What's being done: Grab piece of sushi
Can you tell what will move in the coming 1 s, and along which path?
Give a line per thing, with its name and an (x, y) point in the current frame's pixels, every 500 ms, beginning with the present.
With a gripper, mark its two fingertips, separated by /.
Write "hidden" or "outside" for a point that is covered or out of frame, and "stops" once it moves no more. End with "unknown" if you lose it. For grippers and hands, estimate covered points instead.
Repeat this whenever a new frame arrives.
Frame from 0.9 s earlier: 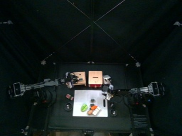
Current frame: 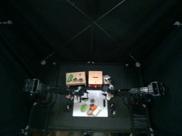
robot's left gripper: (90, 94)/(89, 100) (92, 98)/(91, 104) (93, 97)/(92, 103)

